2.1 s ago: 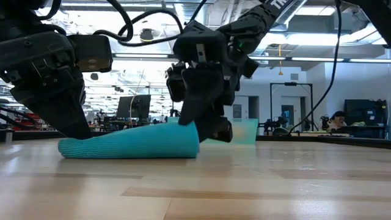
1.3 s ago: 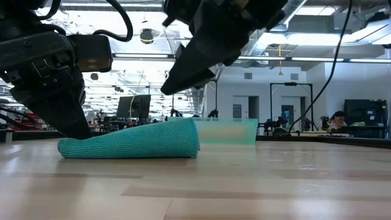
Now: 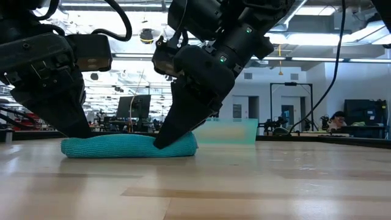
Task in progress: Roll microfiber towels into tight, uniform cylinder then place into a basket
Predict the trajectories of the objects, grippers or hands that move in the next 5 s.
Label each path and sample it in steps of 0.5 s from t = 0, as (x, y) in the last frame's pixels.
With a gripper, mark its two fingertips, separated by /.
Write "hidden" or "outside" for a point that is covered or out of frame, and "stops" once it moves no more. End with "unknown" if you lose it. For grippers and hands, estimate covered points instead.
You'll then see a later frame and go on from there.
robot's left gripper: (86, 154)/(86, 154) (89, 150)/(89, 150) (95, 79)/(93, 76) (90, 83)/(88, 81) (113, 95)/(112, 94) (103, 116)/(101, 117) (79, 86)/(80, 85) (102, 60)/(102, 52) (93, 111)/(97, 105) (95, 149)/(101, 145) (98, 148)/(100, 145)

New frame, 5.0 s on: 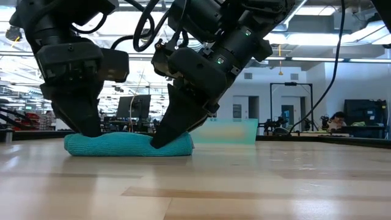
teal microfiber towel: (128, 144) (131, 143) (133, 142) (137, 142) (137, 142) (137, 142) (137, 142) (134, 142) (136, 140) (161, 121) (185, 86)
robot's left gripper: (98, 148)/(100, 145) (106, 143)/(106, 143) (108, 143)/(108, 143) (108, 143)/(108, 143) (109, 143)/(109, 142) (109, 143)/(109, 142) (108, 143)/(108, 143) (107, 143)/(107, 143) (108, 143)/(109, 143) (144, 120)/(145, 120) (172, 77)/(172, 77)
robot's right gripper: (158, 153)/(161, 153) (158, 153)/(161, 154) (157, 150)/(162, 152) (188, 92)/(186, 99) (240, 89)/(235, 93) (213, 91)/(214, 102) (180, 108)/(187, 116) (170, 137)/(178, 145) (164, 151)/(167, 155) (183, 125)/(184, 126) (202, 80)/(202, 81)

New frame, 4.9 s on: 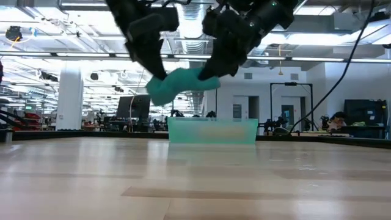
teal microfiber towel: (181, 84) (201, 90) (212, 116) (216, 129) (220, 132) stops
robot's left gripper: (164, 84)/(164, 84) (187, 83)/(187, 84) (198, 110)/(198, 110) (198, 119)/(199, 119) (195, 118)/(198, 120) (189, 78)/(192, 78) (171, 61)/(173, 61) (147, 64)/(150, 63) (132, 55)/(132, 51) (117, 35)/(115, 29) (114, 50)/(112, 45)
robot's right gripper: (197, 83)/(198, 84) (211, 91)/(211, 91) (222, 111)/(223, 111) (230, 132)/(230, 132) (234, 134)/(234, 134) (234, 134)/(235, 132) (239, 125)/(239, 125) (241, 79)/(242, 81) (284, 43)/(277, 51) (321, 13)/(307, 24) (323, 15)/(309, 25)

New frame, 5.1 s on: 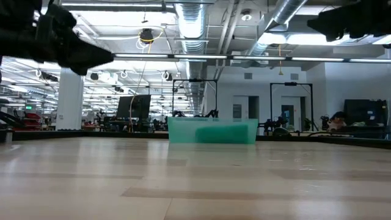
robot's left gripper: (114, 56)/(112, 51) (113, 56)/(111, 52) (105, 40)/(100, 33) (106, 56)/(104, 50) stops
robot's right gripper: (319, 15)/(307, 23) (299, 56)/(297, 61) (299, 66)/(297, 71) (298, 67)/(296, 74) stops

